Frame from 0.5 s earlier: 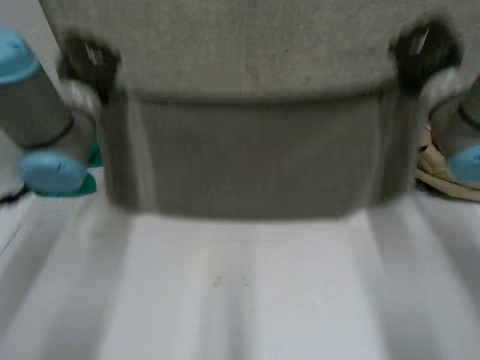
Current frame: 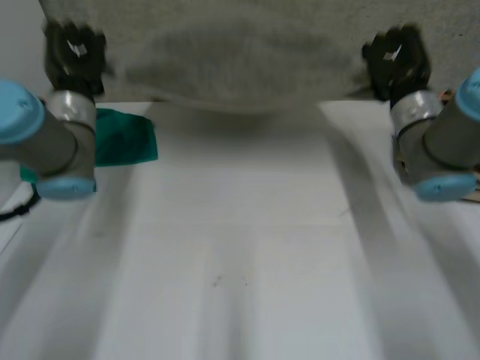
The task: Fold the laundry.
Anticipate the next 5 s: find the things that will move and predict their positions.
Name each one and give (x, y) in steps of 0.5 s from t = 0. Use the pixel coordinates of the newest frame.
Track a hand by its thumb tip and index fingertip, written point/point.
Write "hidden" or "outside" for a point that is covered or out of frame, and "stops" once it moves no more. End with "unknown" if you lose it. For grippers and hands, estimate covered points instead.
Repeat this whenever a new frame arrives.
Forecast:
grey towel: (240, 66) (257, 131) (274, 195) (281, 222) (286, 222) (268, 226) (252, 228) (248, 228) (251, 228) (269, 234) (264, 240)
left robot hand: (111, 75)/(106, 56) (128, 112)/(128, 94) (145, 150)/(150, 131) (151, 181)/(159, 158) (148, 191)/(159, 160) (110, 177)/(118, 121) (110, 182)/(119, 115) (153, 205)/(167, 143) (183, 225)/(201, 164) (161, 223)/(180, 152) (162, 197)/(176, 120)
right robot hand: (371, 83)/(365, 56) (387, 133)/(375, 105) (403, 183)/(385, 154) (408, 237)/(387, 189) (435, 249)/(418, 204) (364, 206)/(337, 168) (305, 201)/(275, 162) (307, 233)/(285, 194) (316, 256)/(300, 219) (322, 249)/(304, 220) (253, 251)/(233, 210)

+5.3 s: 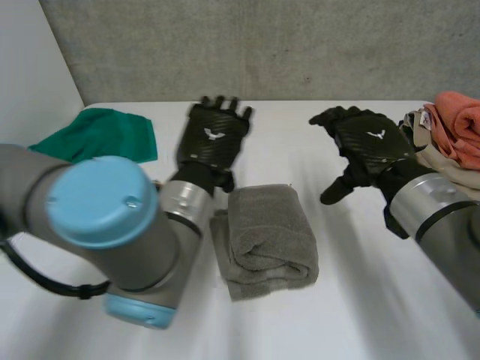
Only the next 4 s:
grey towel: (265, 241) (263, 241) (263, 245) (263, 245) (252, 228) (295, 169) (434, 56) (478, 124) hidden
left robot hand: (228, 187)/(248, 110) (227, 251)/(242, 196) (216, 231)/(239, 162) (229, 232)/(282, 157) (229, 228)/(287, 150) (220, 217)/(276, 136) (214, 209)/(269, 127) (217, 212)/(272, 130) (219, 212)/(274, 128)
right robot hand: (324, 200)/(311, 121) (288, 253)/(267, 193) (310, 241)/(284, 178) (287, 286)/(257, 222) (274, 257)/(249, 205) (305, 181)/(289, 143) outside outside outside

